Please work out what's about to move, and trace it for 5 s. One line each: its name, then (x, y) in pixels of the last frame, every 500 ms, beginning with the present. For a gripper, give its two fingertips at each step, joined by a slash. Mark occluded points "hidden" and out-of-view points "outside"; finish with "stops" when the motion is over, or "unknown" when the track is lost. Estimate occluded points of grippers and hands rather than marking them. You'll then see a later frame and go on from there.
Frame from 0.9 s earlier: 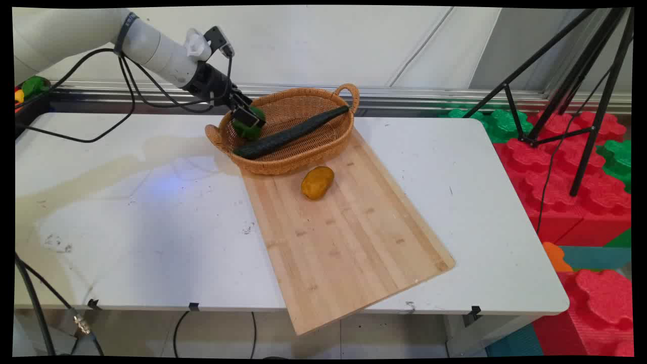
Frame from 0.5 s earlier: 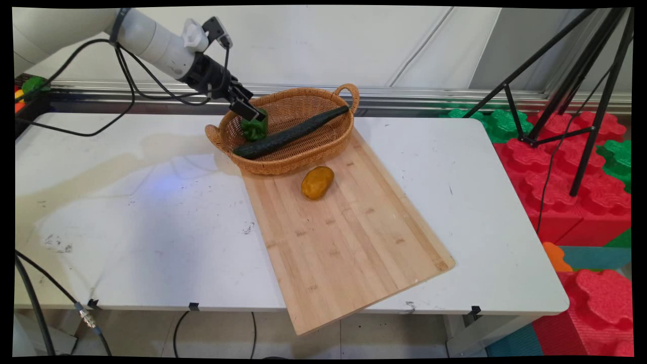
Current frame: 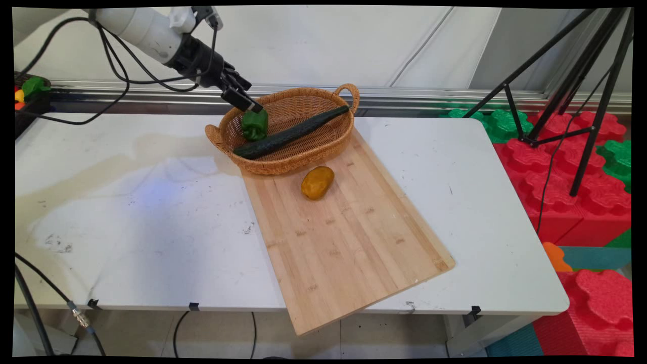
black robot gripper: (259, 110)/(250, 87) (265, 123)/(257, 98) (280, 144)/(270, 118) (294, 166)/(284, 139) (303, 186)/(293, 158) (310, 194)/(299, 167) (315, 196)/(304, 171) (320, 197)/(309, 172) (327, 198)/(314, 174) stops

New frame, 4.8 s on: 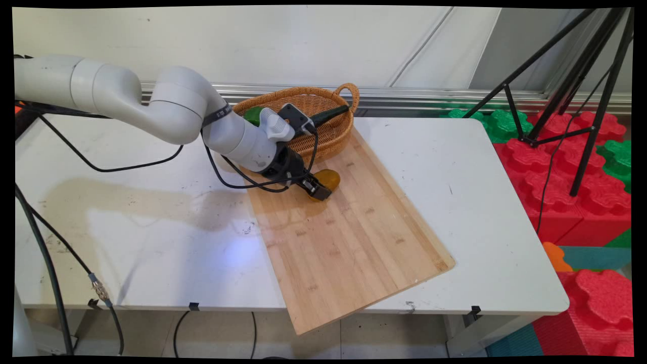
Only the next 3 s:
yellow-brown potato: (322, 185) (324, 181) (322, 175) (309, 165) (296, 145) (283, 124) (270, 104)
black robot gripper: (328, 195)/(318, 178) (327, 192)/(318, 175) (326, 188)/(315, 171) (309, 178)/(301, 159) (296, 157)/(288, 138) (283, 136)/(274, 116) (270, 114)/(261, 95)

